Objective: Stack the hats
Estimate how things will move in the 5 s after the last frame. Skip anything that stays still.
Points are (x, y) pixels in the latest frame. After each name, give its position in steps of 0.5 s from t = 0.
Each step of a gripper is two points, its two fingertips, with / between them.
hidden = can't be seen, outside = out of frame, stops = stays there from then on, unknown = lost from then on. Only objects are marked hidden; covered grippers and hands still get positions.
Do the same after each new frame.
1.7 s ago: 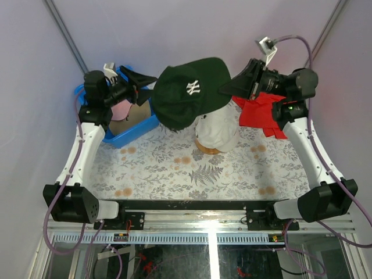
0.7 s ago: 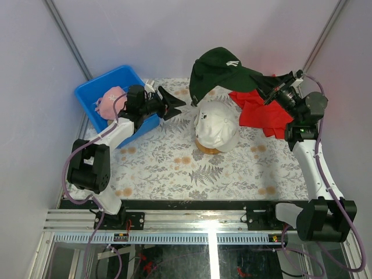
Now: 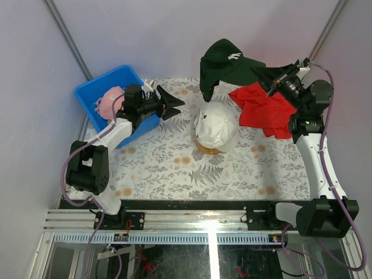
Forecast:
dark green cap: (229, 68) (229, 70) (228, 72) (226, 75) (221, 80) (221, 94) (220, 108) (220, 121) (221, 124) stops
tan cap: (130, 114) (130, 114) (130, 114) (130, 114) (130, 114) (130, 114) (130, 114) (130, 114) (130, 114) (129, 114) (123, 115)
robot's left gripper: (181, 110)/(184, 102) (186, 120)/(190, 114) (192, 125)/(196, 121) (200, 126)/(201, 125) (197, 136)/(198, 136) (198, 137)/(198, 136) (198, 137)/(198, 137) (199, 138)/(199, 138) (199, 139)/(199, 139) (198, 140)/(198, 140) (192, 137)/(192, 136)
robot's right gripper: (252, 67)/(252, 67) (249, 69)/(249, 69) (249, 68)/(249, 68) (247, 72)/(247, 72) (236, 77)/(236, 77) (222, 92)/(222, 92) (241, 113)/(241, 113) (242, 121)/(242, 121) (243, 128)/(243, 128) stops

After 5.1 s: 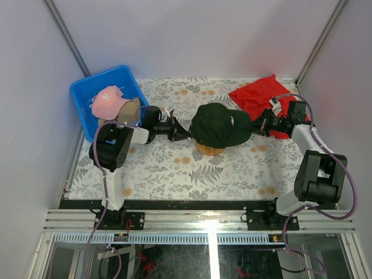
dark green cap: (220, 126) (220, 126) (220, 126) (220, 126) (220, 126) (220, 126) (220, 126) (219, 125) (218, 124) (215, 124) (210, 123)
wooden hat stand: (210, 141) (210, 141) (210, 141) (210, 141) (210, 141) (210, 141) (210, 141) (210, 141) (209, 140) (206, 141) (202, 142)
robot's left gripper: (191, 135)/(191, 135) (189, 130)/(190, 126) (188, 125)/(188, 124) (186, 126)/(186, 119) (187, 128)/(189, 121) (191, 131)/(192, 123) (195, 126)/(195, 126) (193, 133)/(194, 133) (191, 138)/(191, 138) (189, 141)/(189, 140) (184, 146)/(189, 141)
robot's right gripper: (244, 129)/(244, 129) (244, 130)/(244, 130) (243, 130)/(243, 130) (242, 130)/(242, 130) (242, 130)/(242, 130) (242, 130)/(242, 130) (242, 130)/(242, 130) (243, 128)/(243, 128) (241, 125)/(241, 125) (244, 128)/(248, 133) (244, 128)/(249, 134)

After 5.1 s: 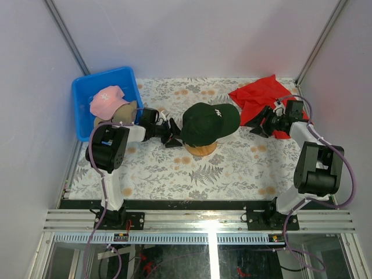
robot's left gripper: (182, 144)/(187, 138) (178, 134)/(182, 129) (179, 133)/(181, 131) (179, 134)/(181, 131) (179, 134)/(182, 131) (176, 138)/(183, 128) (175, 123)/(178, 109) (173, 106)/(175, 92) (158, 94)/(162, 78) (120, 108)/(130, 91) (122, 123)/(133, 108)
robot's right gripper: (245, 125)/(250, 131) (240, 119)/(242, 130) (236, 125)/(233, 137) (232, 119)/(229, 129) (231, 125)/(231, 125) (236, 124)/(236, 124) (236, 124)/(235, 125) (236, 122)/(235, 131) (243, 127)/(250, 136) (250, 125)/(260, 134) (251, 126)/(261, 135)

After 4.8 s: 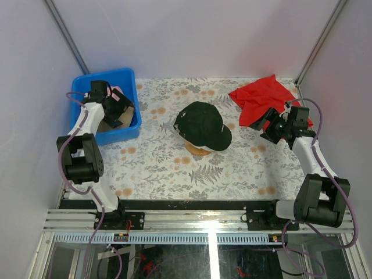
tan cap: (113, 119) (113, 116) (117, 94) (128, 81) (147, 75) (161, 69) (177, 72) (180, 77) (196, 76) (207, 71) (207, 70)
pink cap: (106, 103) (106, 103) hidden (115, 112) stops
robot's left gripper: (122, 122)/(133, 107) (122, 121)/(132, 108) (125, 102)/(126, 101) (134, 80)/(135, 79) (155, 87)/(156, 87) (159, 91)/(160, 91) (175, 98)/(176, 99) (178, 101)/(179, 102) (148, 81)/(160, 78) (163, 72)/(155, 56) (189, 77)/(175, 55)
robot's right gripper: (250, 126)/(261, 134) (251, 126)/(262, 134) (252, 121)/(262, 129) (248, 106)/(257, 114) (233, 78)/(243, 80) (213, 76)/(225, 72) (192, 75)/(203, 70) (189, 71)/(191, 70) (203, 67)/(203, 67) (212, 52)/(212, 52) (213, 49)/(213, 49)

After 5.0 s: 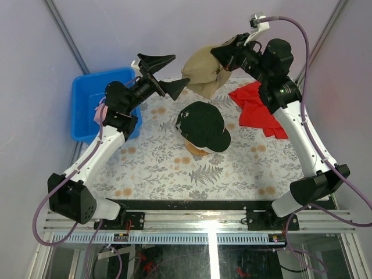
tan cap: (207, 70) (205, 74) (209, 69) (210, 71) (204, 51) (201, 58) (199, 74) (202, 86) (201, 88) (204, 83) (211, 61)
robot's left gripper: (189, 77)/(175, 55) (191, 83)/(180, 61) (196, 86)/(188, 64) (198, 69)/(197, 67) (190, 41)/(190, 39) (186, 40)/(186, 39) (185, 59)/(185, 59) (190, 71)/(190, 71) (190, 75)/(190, 75) (152, 81)/(156, 75) (164, 104)/(169, 98)
robot's right gripper: (213, 49)/(213, 49) (210, 55)/(210, 55) (206, 71)/(206, 71) (203, 82)/(203, 82) (205, 93)/(212, 86) (236, 77)/(239, 79) (239, 65)/(240, 73) (226, 71)/(228, 79) (220, 85)/(220, 85) (227, 80)/(227, 80) (237, 59)/(237, 59)

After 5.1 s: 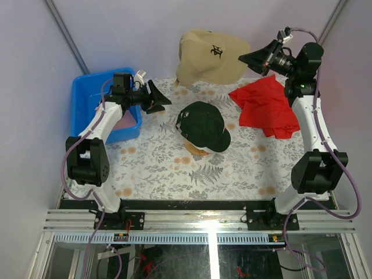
tan cap: (212, 58) (216, 53) (215, 59) (213, 65) (208, 77) (201, 103) (202, 120) (205, 121) (206, 120) (207, 121) (209, 123)
robot's left gripper: (165, 107)/(170, 102) (173, 124)/(179, 118) (177, 129)/(184, 123) (184, 125)/(185, 123) (184, 138)/(185, 137) (185, 137)/(185, 137) (185, 137)/(186, 136) (186, 137)/(186, 137) stops
robot's right gripper: (240, 58)/(240, 58) (244, 55)/(244, 55) (243, 60)/(243, 60) (238, 68)/(238, 68) (236, 74)/(236, 74) (224, 101)/(224, 101) (228, 117)/(228, 117) (231, 118)/(231, 118) (229, 113)/(229, 113) (234, 118)/(234, 118) (236, 124)/(236, 124)

